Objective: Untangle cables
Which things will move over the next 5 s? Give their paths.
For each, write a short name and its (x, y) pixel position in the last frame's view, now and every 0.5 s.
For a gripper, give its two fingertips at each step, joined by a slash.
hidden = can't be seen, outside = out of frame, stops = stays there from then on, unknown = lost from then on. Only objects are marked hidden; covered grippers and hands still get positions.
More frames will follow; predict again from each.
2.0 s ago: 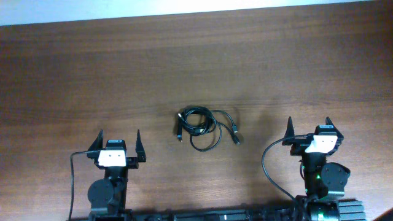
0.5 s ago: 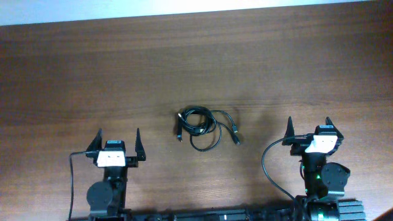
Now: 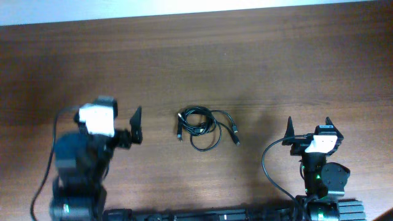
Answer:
black cable bundle: (203, 125) (203, 125) (203, 120) (202, 111) (201, 108) (198, 102) (195, 97) (196, 103) stops
robot's left gripper: (100, 104)/(138, 109) (176, 82)/(198, 95) (195, 113)/(195, 113) (169, 112)/(196, 110) (175, 107)/(187, 109) (184, 101)/(184, 101) (178, 103)/(178, 103) (170, 88)/(190, 89) (200, 98)/(220, 101) (111, 82)/(140, 71) (110, 85)/(139, 73)
robot's right gripper: (290, 118)/(324, 118) (290, 118)/(324, 118) (290, 118)/(324, 118) (290, 118)/(324, 118) (290, 118)/(324, 118) (290, 118)/(324, 118) (290, 118)/(324, 118) (275, 120)/(289, 122) (260, 116)/(275, 124) (204, 106)/(225, 98) (199, 97)/(200, 97)

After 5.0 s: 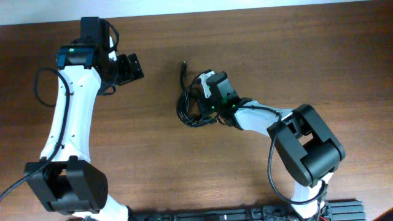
black cable bundle: (195, 103) (205, 82) (207, 83) (201, 84) (182, 86) (178, 91) (183, 97) (187, 102) (180, 97) (173, 91) (178, 96)
robot's left gripper: (110, 85)/(139, 73) (131, 86)/(157, 73) (179, 80)/(187, 68) (190, 85)/(190, 85) (164, 85)/(165, 85) (171, 91)/(171, 90) (139, 88)/(152, 85) (178, 89)/(180, 100) (184, 96)/(184, 97) (172, 83)/(172, 83) (174, 84)/(175, 84)
robot's right gripper: (199, 97)/(200, 97) (209, 82)/(210, 84) (215, 80)/(216, 81) (213, 76)/(214, 77) (204, 86)/(219, 87) (179, 100)/(179, 99) (200, 89)/(200, 88) (202, 98)/(202, 98) (202, 100)/(201, 94) (191, 79)/(198, 78) (186, 66)/(193, 68)

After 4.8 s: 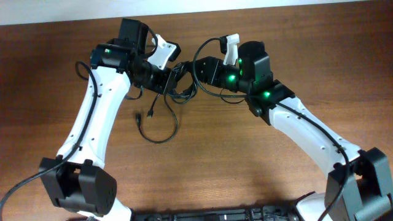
black cable bundle: (174, 95) (183, 97) (188, 97) (180, 90) (188, 85) (194, 81) (190, 80) (199, 81) (216, 76) (214, 87) (212, 91)
robot's left gripper: (175, 84)/(176, 84) (181, 86)/(181, 86) (179, 84)/(180, 84) (176, 79)/(177, 79) (182, 80)/(182, 80) (187, 85)/(187, 85) (169, 78)/(170, 78) (188, 85)/(188, 85) (192, 83)/(193, 83) (192, 87)/(192, 87) (201, 90)/(202, 90)
robot's right gripper: (189, 66)/(196, 68) (187, 63)/(194, 66) (204, 63)/(212, 66) (176, 77)/(185, 77) (182, 71)/(185, 71) (226, 49)/(226, 49) (211, 67)/(216, 73) (194, 74)/(196, 74) (256, 52)/(257, 55) (212, 80)/(214, 78) (201, 81)/(203, 79)

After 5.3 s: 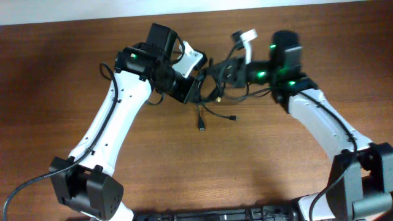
black cable bundle: (211, 90) (220, 95) (215, 84) (215, 82) (232, 90) (222, 78) (221, 78) (222, 78) (211, 68) (212, 68) (209, 72)
robot's left gripper: (198, 93)/(198, 93) (204, 95)/(204, 95) (203, 89)/(204, 89) (203, 89)/(204, 89) (218, 107)/(219, 107) (203, 81)/(203, 81) (208, 84)/(208, 85) (186, 87)/(186, 87) (194, 75)/(195, 75) (195, 78)/(195, 78) (176, 61)/(176, 60)
robot's right gripper: (207, 72)/(207, 72) (261, 49)/(260, 51) (220, 75)/(222, 72) (209, 83)/(209, 83) (270, 32)/(271, 34) (244, 70)/(252, 82) (230, 82)/(230, 82) (305, 55)/(305, 64) (210, 92)/(226, 92) (228, 81)/(228, 81) (243, 82)/(250, 80)

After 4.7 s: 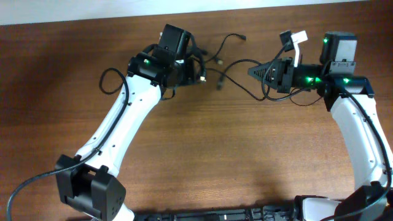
black cable bundle: (212, 68) (205, 77) (218, 101) (226, 109) (224, 101) (224, 98) (233, 96) (239, 97) (241, 102) (245, 102) (247, 101)
robot's left gripper: (184, 74)/(185, 74) (174, 65)/(174, 65) (202, 102)/(202, 102) (211, 105)/(212, 105) (201, 86)/(202, 87) (205, 87)/(206, 87) (217, 89)/(217, 89) (212, 88)/(213, 88) (225, 100)/(225, 100) (199, 78)/(217, 77) (202, 78)/(221, 76)
robot's right gripper: (249, 71)/(249, 71) (233, 89)/(249, 85) (221, 81)/(231, 73) (223, 95)/(224, 95) (237, 89)/(246, 84) (229, 90)/(237, 87) (246, 86)/(257, 87) (276, 86)/(296, 92) (236, 94)/(238, 89) (239, 79)/(239, 79) (242, 81)/(242, 81)

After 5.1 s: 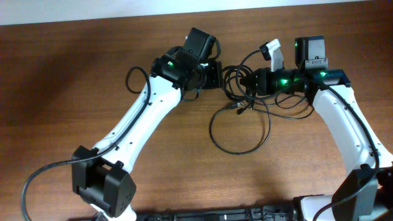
black cable bundle: (247, 101) (246, 100) (248, 90) (254, 92) (256, 94) (257, 94) (253, 96) (242, 110) (235, 112) (228, 114) (214, 115)
robot's left gripper: (204, 79)/(222, 77) (183, 95)/(195, 95) (135, 90)/(148, 87) (143, 92)/(170, 95) (236, 105)/(252, 120) (236, 118)/(236, 118) (181, 79)/(196, 83) (169, 76)/(201, 85) (173, 77)/(204, 86) (178, 73)/(208, 81) (150, 71)/(180, 73)
robot's right gripper: (242, 81)/(242, 81) (253, 78)/(253, 78) (278, 72)/(278, 72) (276, 75)/(276, 75) (277, 75)/(277, 75) (277, 77)/(277, 77) (278, 79)/(278, 79) (269, 95)/(294, 102) (275, 87)/(295, 90) (262, 105)/(265, 106) (205, 111)/(206, 111)

